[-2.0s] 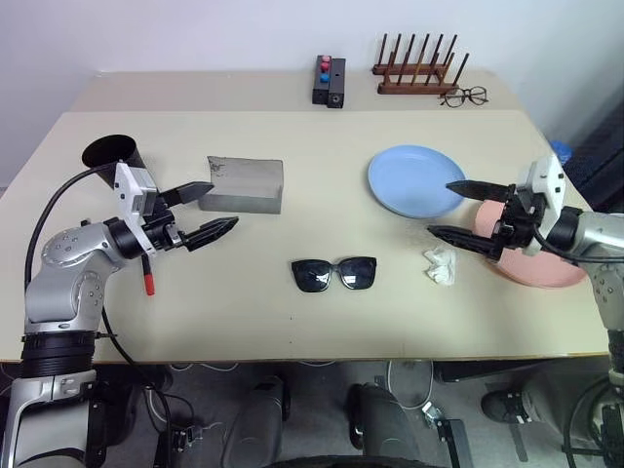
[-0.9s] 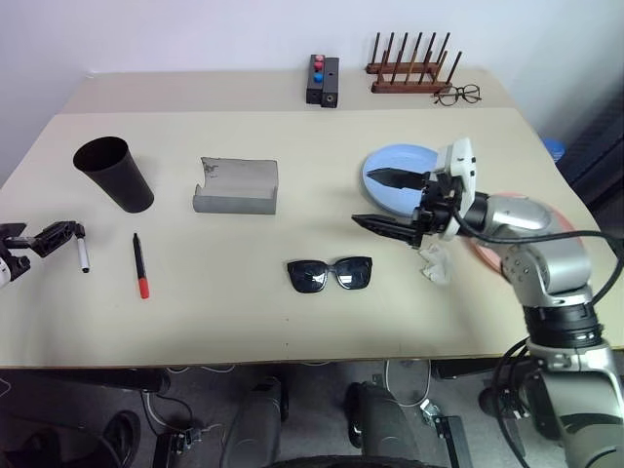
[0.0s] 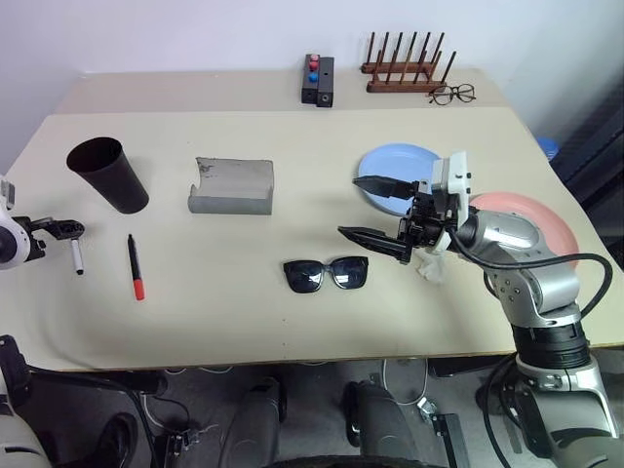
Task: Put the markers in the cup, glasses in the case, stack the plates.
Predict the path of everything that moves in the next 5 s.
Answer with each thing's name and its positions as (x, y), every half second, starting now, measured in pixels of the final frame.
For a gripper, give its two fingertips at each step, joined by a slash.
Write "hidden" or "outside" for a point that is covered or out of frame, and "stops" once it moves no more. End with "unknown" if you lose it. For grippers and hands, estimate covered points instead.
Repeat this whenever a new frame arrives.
white marker with black cap: (80, 248) (80, 248) (60, 247) (31, 240) hidden (50, 79) (59, 111) (95, 133) (118, 152) (120, 172) (120, 172)
left gripper: (85, 229)/(54, 222) (90, 246)/(64, 239) (69, 256)/(65, 253) (42, 254)/(38, 251) outside (71, 101)/(64, 100) (78, 132)/(71, 131) (91, 132)/(67, 132) (104, 130)/(58, 130) (106, 130)/(59, 127) (124, 171)/(84, 162)
right gripper: (337, 228)/(352, 180) (337, 227)/(353, 179) (335, 225)/(352, 177) (333, 225)/(350, 178) (332, 220)/(348, 174) (342, 218)/(362, 174) (342, 219)/(362, 175) (342, 218)/(362, 173) (342, 216)/(362, 173) (343, 217)/(362, 173) (350, 221)/(366, 176)

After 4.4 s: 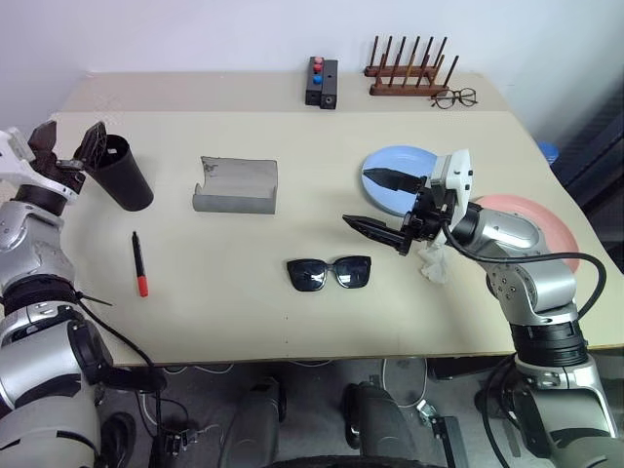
black marker with red cap: (139, 265) (139, 265) (139, 265) (139, 265) (146, 264) (170, 220) (117, 87) (55, 94) hidden hidden hidden
left gripper: (102, 122)/(55, 120) (120, 163)/(79, 155) (138, 204)/(103, 190) (157, 232)/(127, 215) (155, 238)/(147, 230) (176, 195)/(173, 190) (109, 58)/(103, 53) (44, 62)/(37, 58) (95, 89)/(40, 84) (229, 141)/(198, 111) (251, 212)/(234, 182)
right gripper: (342, 216)/(362, 173) (349, 221)/(365, 176) (355, 225)/(369, 179) (359, 227)/(372, 180) (359, 226)/(373, 180) (359, 227)/(373, 179) (357, 218)/(373, 173) (358, 215)/(375, 171) (358, 215)/(375, 171) (367, 214)/(386, 173) (377, 215)/(401, 174)

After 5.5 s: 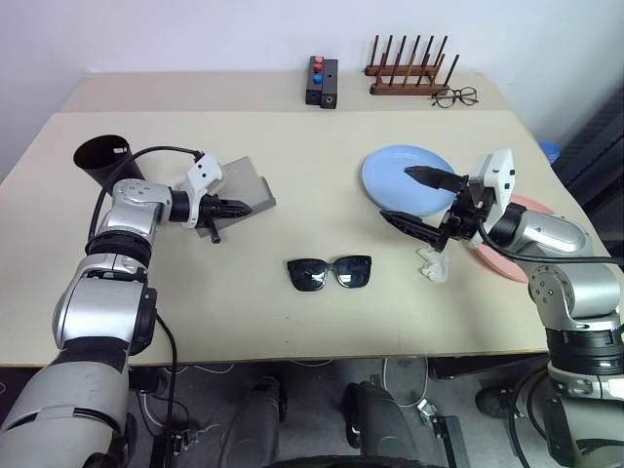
gray glasses case: (227, 196) (217, 211) (207, 259) (207, 284) (208, 294) (211, 293) (215, 290) (217, 288) stops
black sunglasses: (331, 273) (331, 273) (331, 273) (331, 273) (331, 273) (331, 273) (331, 273) (333, 273) (334, 273) (340, 278) (330, 254)
left gripper: (252, 211)/(248, 206) (238, 230)/(234, 225) (224, 281)/(221, 275) (219, 308)/(223, 289) (219, 275)/(224, 242) (240, 240)/(238, 204) (278, 247)/(276, 210) (310, 268)/(311, 232) (341, 289)/(347, 254) (341, 280)/(344, 269) (329, 252)/(331, 247)
right gripper: (379, 212)/(404, 170) (379, 211)/(402, 169) (374, 211)/(397, 169) (374, 209)/(397, 167) (360, 238)/(377, 193) (357, 245)/(371, 198) (374, 233)/(390, 189) (394, 238)/(414, 195) (414, 243)/(437, 202) (416, 239)/(440, 198) (416, 236)/(439, 195)

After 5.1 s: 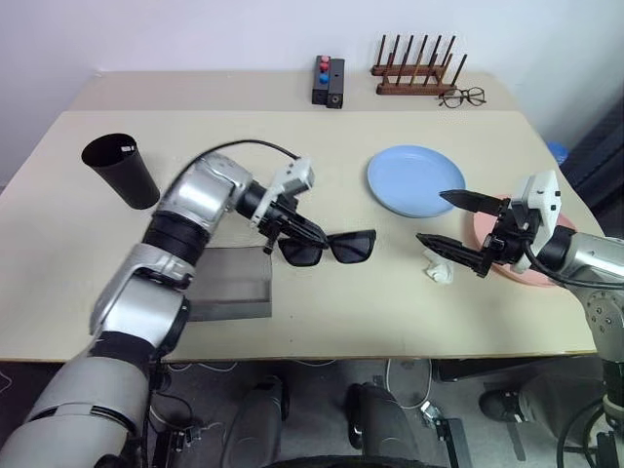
gray glasses case: (219, 285) (219, 285) (219, 285) (219, 285) (220, 289) (224, 290) (223, 292) (222, 294) (222, 294) (226, 292) (224, 299)
black sunglasses: (327, 248) (244, 221) (214, 268) (215, 281) (221, 289) (223, 297) (222, 300) (221, 302) (221, 302) (221, 302) hidden
left gripper: (327, 246)/(328, 241) (247, 219)/(247, 214) (216, 267)/(217, 261) (218, 281)/(219, 275) (224, 290)/(227, 286) (229, 302)/(229, 296) (223, 305)/(231, 284) (217, 289)/(231, 254) (226, 218)/(226, 214) (220, 250)/(221, 246) (220, 272)/(221, 268)
right gripper: (416, 235)/(439, 194) (410, 233)/(433, 192) (406, 240)/(425, 197) (405, 240)/(422, 198) (403, 238)/(421, 195) (403, 238)/(422, 195) (403, 237)/(422, 194) (404, 237)/(422, 193) stops

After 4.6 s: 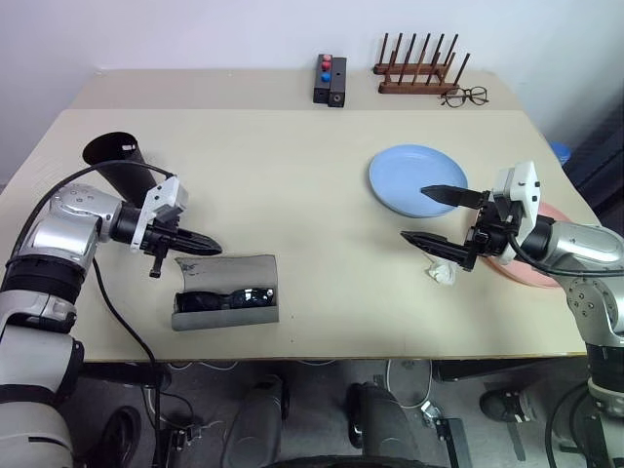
gray glasses case: (226, 292) (223, 301) (221, 307) stops
pink plate: (527, 240) (527, 240) (527, 240) (527, 240) (527, 240) (501, 225) (458, 201) (414, 176) stops
crumpled white tissue: (436, 264) (436, 264) (436, 264) (436, 264) (436, 264) (436, 264) (436, 264) (436, 264) (436, 264) (433, 257) (421, 216)
left gripper: (221, 253)/(221, 249) (220, 276)/(221, 272) (222, 279)/(223, 271) (226, 222)/(229, 200) (232, 218)/(237, 186) (235, 222)/(239, 188) (232, 217)/(232, 183) (228, 213)/(225, 177) (230, 218)/(229, 183) (232, 223)/(233, 189) (233, 222)/(233, 187)
right gripper: (401, 233)/(420, 190) (401, 232)/(421, 189) (402, 232)/(422, 188) (427, 230)/(454, 193) (459, 250)/(485, 227) (450, 249)/(473, 230) (419, 225)/(443, 201) (388, 202)/(413, 172) (403, 236)/(431, 207) (417, 267)/(440, 244) (415, 221)/(424, 215)

